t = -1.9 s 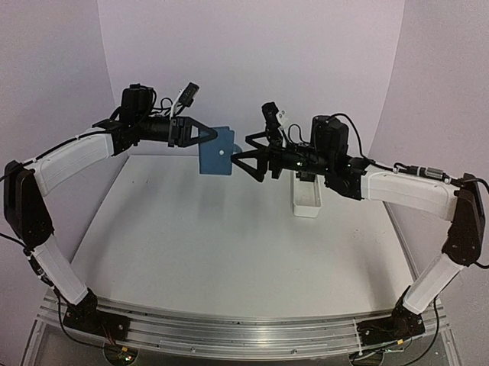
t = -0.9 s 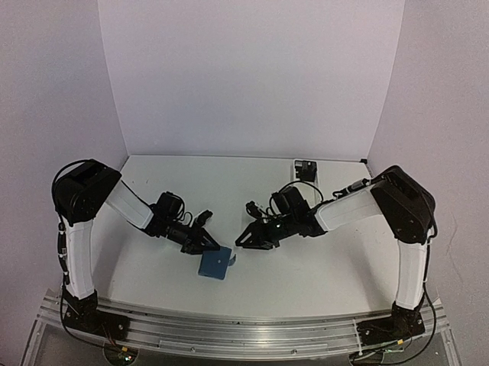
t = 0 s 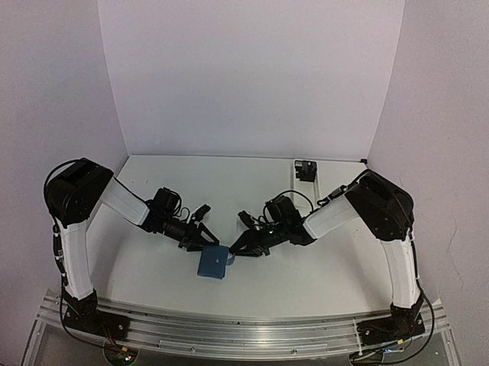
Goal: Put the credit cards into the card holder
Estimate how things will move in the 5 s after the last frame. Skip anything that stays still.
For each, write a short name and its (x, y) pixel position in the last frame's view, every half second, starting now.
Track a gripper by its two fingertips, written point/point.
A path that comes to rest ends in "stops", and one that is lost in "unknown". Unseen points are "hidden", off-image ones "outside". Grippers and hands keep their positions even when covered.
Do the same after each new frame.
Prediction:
blue card holder: (214, 262) (212, 261) (211, 262) (209, 263) (204, 257) (204, 252) (206, 241) (208, 241) (211, 237) (215, 220) (217, 207)
robot's left gripper: (212, 248)/(217, 243) (212, 248)/(216, 245) (213, 249)/(215, 248) (212, 248)/(213, 247) (207, 245)/(208, 245) (210, 229)/(210, 230) (212, 223)/(212, 224) (215, 223)/(214, 225) (216, 217)/(216, 218) (211, 205)/(210, 212) (215, 212)/(215, 212)
robot's right gripper: (230, 251)/(232, 252) (226, 250)/(226, 250) (225, 248)/(225, 248) (238, 229)/(245, 234) (236, 258)/(242, 264) (225, 238)/(233, 243) (220, 234)/(225, 235) (220, 229)/(223, 229) (217, 229)/(218, 229) (228, 209)/(229, 209) (225, 203)/(225, 203)

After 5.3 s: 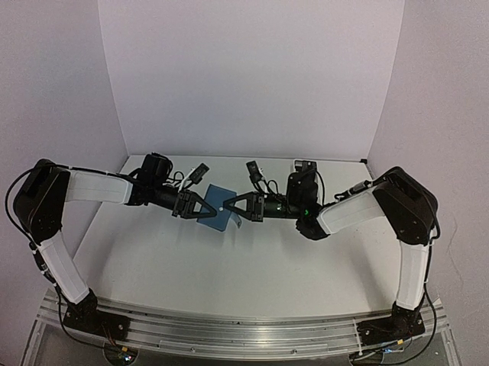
blue card holder: (217, 208) (210, 200) (212, 198) (211, 199) (210, 198) (209, 197) (213, 197) (210, 195) (210, 188) stops
robot's left gripper: (215, 213)/(215, 213) (208, 204)/(208, 205) (209, 203)/(208, 203) (209, 203)/(208, 204) (209, 203)/(208, 204) (209, 203)/(208, 203) (212, 202)/(211, 202) (208, 199)/(207, 199) (209, 193)/(208, 194) stops
robot's right gripper: (225, 203)/(226, 202) (250, 209)/(253, 208) (232, 212)/(236, 208) (226, 208)/(228, 203) (222, 208)/(223, 203) (220, 207)/(221, 202) (214, 208)/(215, 203) (224, 217)/(223, 207) (225, 211)/(225, 199) (232, 204)/(230, 191) (225, 207)/(223, 197)

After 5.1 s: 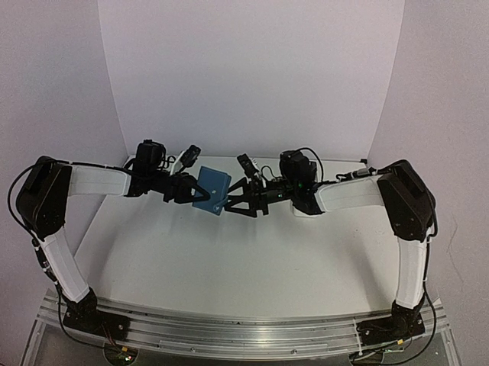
blue card holder: (212, 191) (213, 191) (214, 193) (215, 194) (215, 194) (217, 195) (224, 194) (228, 213) (229, 221) stops
robot's left gripper: (211, 195)/(210, 196) (212, 196)/(210, 196) (214, 197)/(213, 198) (215, 199)/(214, 200) (214, 199)/(213, 200) (215, 200)/(215, 200) (223, 199)/(224, 198) (230, 218)/(235, 212) (223, 224)/(232, 215) (218, 228)/(233, 218) (213, 223)/(229, 217)
robot's right gripper: (225, 207)/(223, 197) (222, 201)/(219, 192) (218, 199)/(217, 192) (216, 197)/(215, 191) (214, 197)/(214, 196) (214, 203)/(216, 189) (253, 150)/(270, 150) (259, 155)/(279, 157) stops

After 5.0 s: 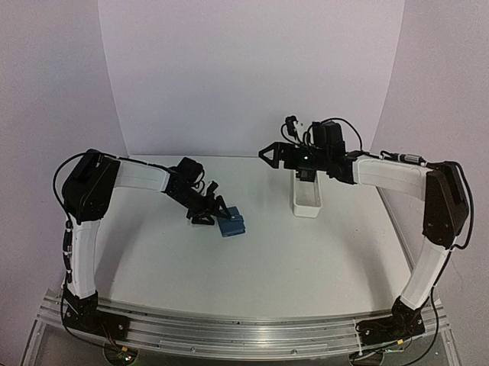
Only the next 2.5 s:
robot's left gripper: (213, 223)/(229, 217) (218, 218)/(233, 214) (220, 216)/(234, 213) (196, 169)/(212, 168) (120, 211)/(146, 212) (96, 216)/(120, 209)
robot's right gripper: (260, 155)/(280, 156) (261, 155)/(281, 157) (261, 155)/(281, 157) (331, 152)/(355, 159) (379, 206)/(404, 213) (374, 210)/(399, 214)

